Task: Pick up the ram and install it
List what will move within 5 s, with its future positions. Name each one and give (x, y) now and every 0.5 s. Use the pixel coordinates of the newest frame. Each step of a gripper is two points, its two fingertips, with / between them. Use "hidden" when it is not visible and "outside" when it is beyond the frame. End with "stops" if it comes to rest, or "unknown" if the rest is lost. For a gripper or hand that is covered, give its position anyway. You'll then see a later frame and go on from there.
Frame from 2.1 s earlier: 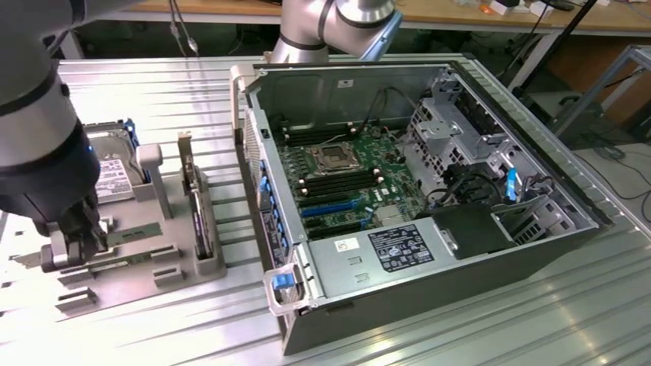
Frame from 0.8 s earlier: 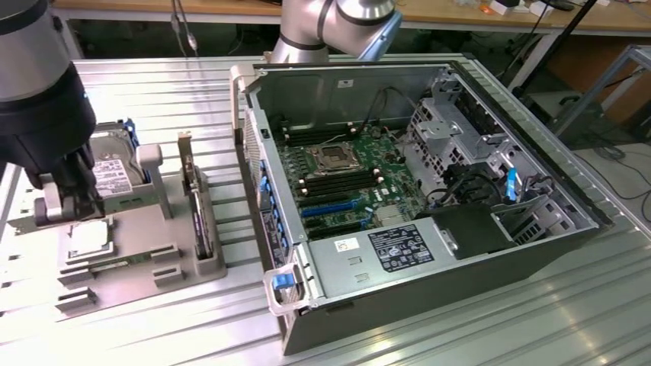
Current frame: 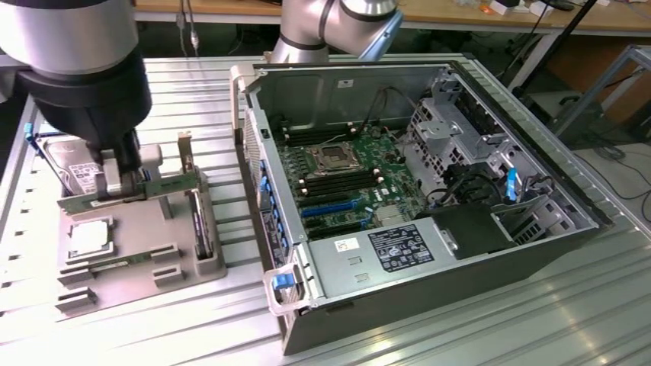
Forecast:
green RAM stick: (129, 193) (159, 181) (189, 169) (219, 160) (241, 155) (269, 148) (296, 140) (315, 135) (334, 130) (353, 125) (364, 121)
gripper: (130, 207)/(130, 211) (150, 199)/(150, 203) (179, 186)/(180, 189) (214, 176)/(214, 179) (234, 171)/(234, 174) (258, 165)/(259, 168) (280, 161)/(281, 164) (301, 159)/(302, 162) (319, 157)/(321, 160) (339, 150)/(340, 153) (344, 140)/(346, 142)

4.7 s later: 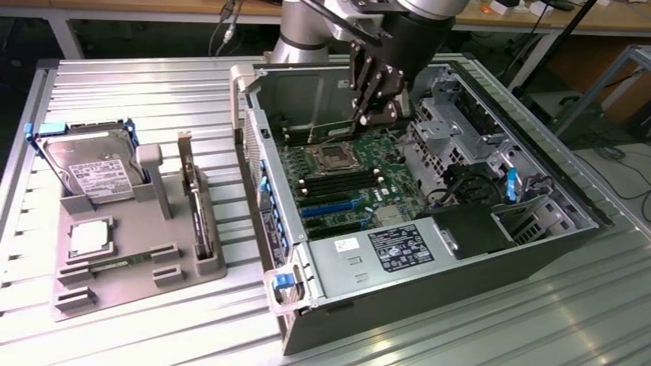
green RAM stick: (361, 123) (365, 120) (369, 117) (374, 113) (378, 110) (378, 111) (374, 117) (370, 124) (369, 132) (366, 137) (364, 142)
gripper: (341, 144)/(342, 147) (347, 137)/(348, 139) (354, 130)/(355, 132) (354, 130)/(355, 132) (354, 130)/(355, 132) (354, 131)/(355, 133) (351, 140)/(352, 143) (349, 147)/(350, 149) (348, 153)/(348, 155) (346, 156)/(347, 159) (345, 162)/(345, 165)

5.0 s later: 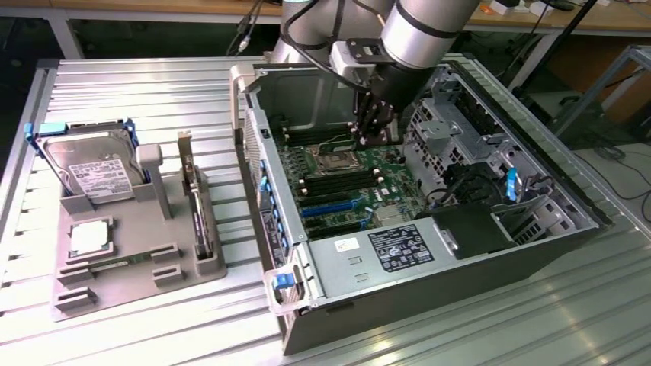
green RAM stick: (364, 142) (364, 147) (364, 152) (362, 158) (358, 165) (357, 170) (355, 173) (354, 174) stops
gripper: (345, 162)/(345, 165) (345, 167)/(346, 170) (344, 171)/(344, 173) (343, 176)/(344, 178) (341, 182)/(342, 184) (339, 187)/(340, 189) (338, 191)/(339, 193) stops

